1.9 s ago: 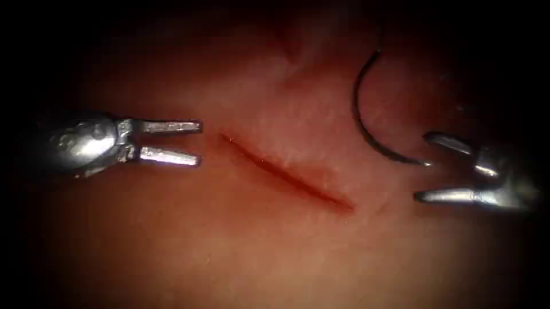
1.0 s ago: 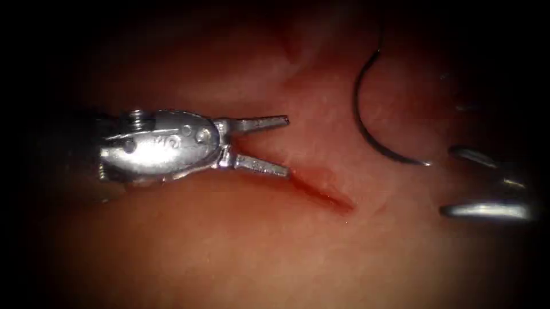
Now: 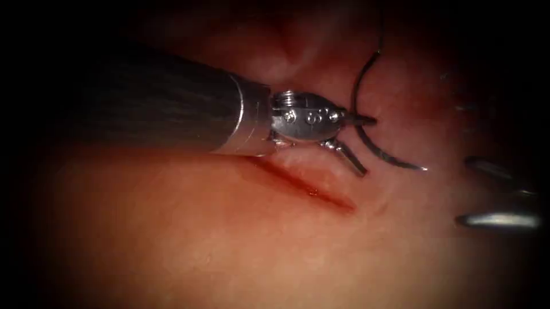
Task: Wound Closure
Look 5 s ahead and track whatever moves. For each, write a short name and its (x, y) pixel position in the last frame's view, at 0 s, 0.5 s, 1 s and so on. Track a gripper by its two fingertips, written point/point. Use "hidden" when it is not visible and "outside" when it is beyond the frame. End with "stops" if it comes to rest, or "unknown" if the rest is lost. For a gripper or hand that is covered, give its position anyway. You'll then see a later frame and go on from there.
curved suture needle: (373, 124) (366, 119) (307, 101) (248, 128) (249, 149) (257, 161) (255, 160) (254, 160) (260, 168) (264, 168) (278, 156)
green suture thread: (380, 27) (366, 19) (282, 10) (244, 17) (254, 25) (266, 31) (265, 30) (265, 30) (272, 33) (275, 34) (289, 28)
left gripper: (376, 122)/(366, 174) (390, 147)/(384, 167) (354, 131)/(348, 148) (282, 178)/(273, 196) (277, 207)/(266, 225) (283, 221)/(271, 239) (280, 221)/(269, 239) (280, 222)/(269, 240) (288, 230)/(278, 249) (290, 213)/(260, 256) (286, 167)/(243, 246)
right gripper: (465, 161)/(455, 221) (457, 162)/(449, 221) (457, 160)/(449, 218) (392, 99)/(382, 148) (315, 97)/(312, 145) (269, 104)/(272, 149) (273, 99)/(279, 140) (275, 94)/(284, 131) (245, 87)/(250, 125) (236, 86)/(239, 112) (252, 76)/(254, 89)

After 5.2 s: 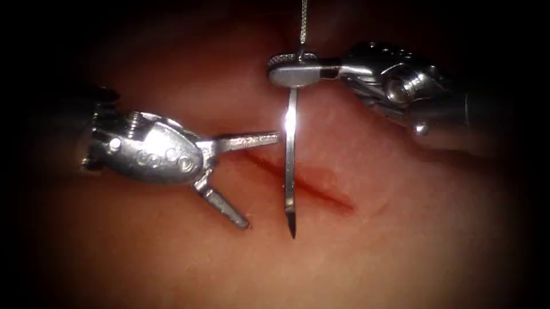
curved suture needle: (292, 144) (292, 123) (291, 116) (278, 106) (277, 112) (269, 120) (256, 112) (265, 120) (263, 125) (262, 129) (261, 133)
green suture thread: (303, 22) (312, 12) (303, 12) (284, 11) (283, 16) (279, 22) (263, 19) (282, 21) (277, 20) (272, 19) (270, 18)
left gripper: (281, 136)/(247, 227) (303, 133)/(279, 213) (311, 154)/(302, 190) (299, 154)/(292, 181) (297, 163)/(290, 186) (286, 167)/(279, 190) (277, 155)/(271, 177) (281, 168)/(275, 187) (281, 171)/(276, 190) (282, 175)/(276, 192) (282, 177)/(277, 194)
right gripper: (268, 63)/(269, 76) (273, 44)/(274, 56) (268, 44)/(268, 55) (264, 42)/(261, 66) (265, 52)/(260, 76) (264, 64)/(259, 92) (289, 77)/(289, 113) (302, 64)/(303, 96) (284, 71)/(284, 101) (265, 77)/(264, 106) (251, 83)/(249, 109)

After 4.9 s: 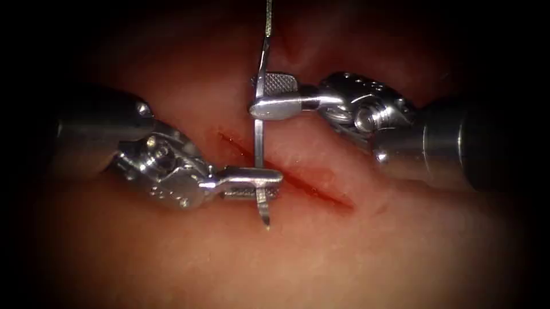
curved suture needle: (260, 133) (261, 133) (262, 132) (263, 132) (282, 128) (288, 113) (281, 95) (280, 81) (269, 64) (263, 54) (259, 56)
green suture thread: (269, 18) (272, 18) (276, 18) (279, 18) (307, 17) (302, 11) (281, 5) (281, 3) hidden hidden (230, 3)
left gripper: (282, 178)/(277, 194) (282, 174)/(277, 193) (282, 170)/(277, 192) (283, 167)/(277, 191) (232, 122)/(222, 206) (220, 135)/(218, 183) (215, 151)/(217, 173) (219, 166)/(220, 178) (221, 172)/(221, 182) stops
right gripper: (252, 82)/(250, 110) (248, 84)/(247, 106) (244, 85)/(244, 102) (241, 87)/(242, 99) (266, 78)/(267, 88) (277, 57)/(275, 67) (273, 40)/(269, 51) (275, 25)/(269, 38) (265, 7)/(257, 20) (257, 2)/(248, 14) (249, 3)/(240, 14)

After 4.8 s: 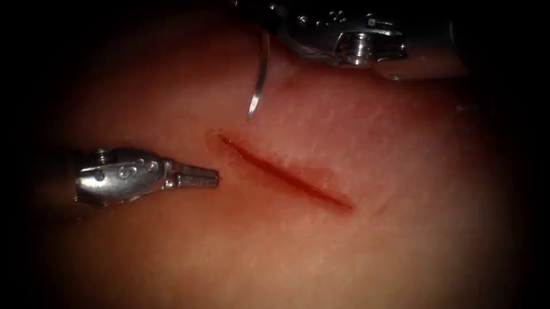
curved suture needle: (260, 55) (258, 58) (263, 54) (263, 59) (264, 62) (264, 67) (258, 77) (251, 88) (249, 98) (245, 106) (242, 113)
green suture thread: (230, 2) (229, 4) hidden (239, 4) (238, 8) (234, 14) (219, 27) (205, 39) (181, 45) (167, 54) (164, 61)
right gripper: (249, 2)/(241, 12) (247, 4)/(238, 16) (258, 1)/(248, 10) (255, 3)/(246, 16) (256, 7)/(246, 22) (255, 12)/(245, 29) (246, 26)/(236, 44) (237, 39)/(228, 58) (235, 53)/(225, 72) (230, 64)/(221, 84) (226, 71)/(218, 92)

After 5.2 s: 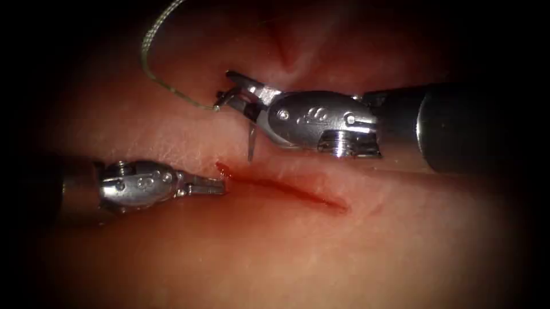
curved suture needle: (242, 115) (240, 118) (237, 121) (234, 124) (231, 127) (231, 130) (227, 136) (215, 159) (212, 163) (218, 152) (214, 146)
green suture thread: (164, 63) (168, 61) (163, 63) (153, 68) (145, 73) (147, 75) (142, 80) (169, 150) (184, 172) (185, 150) (170, 131)
right gripper: (226, 74)/(217, 94) (228, 76)/(215, 98) (226, 80)/(212, 103) (221, 85)/(207, 108) (217, 89)/(204, 113) (217, 94)/(204, 118) (215, 100)/(202, 124) (219, 124)/(210, 146) (230, 126)/(219, 157) (244, 112)/(225, 159) (220, 107)/(213, 156)

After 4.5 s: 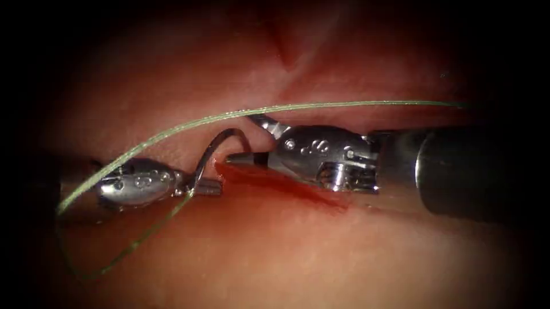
curved suture needle: (218, 152) (214, 146) (209, 141) (213, 131) (230, 116) (247, 101) (261, 99) (273, 100) (275, 96) (272, 96) (267, 99)
green suture thread: (185, 150) (170, 131) (155, 111) (155, 90) (176, 67) (198, 43) (239, 31) (276, 24) (276, 21) (285, 16) (280, 17)
right gripper: (244, 112)/(225, 159) (220, 107)/(213, 156) (196, 103)/(201, 153) (191, 93)/(199, 139) (212, 76)/(213, 109) (234, 60)/(227, 80) (259, 56)/(251, 72) (279, 55)/(271, 69) (279, 51)/(272, 65) (279, 49)/(268, 60) (272, 53)/(261, 64)

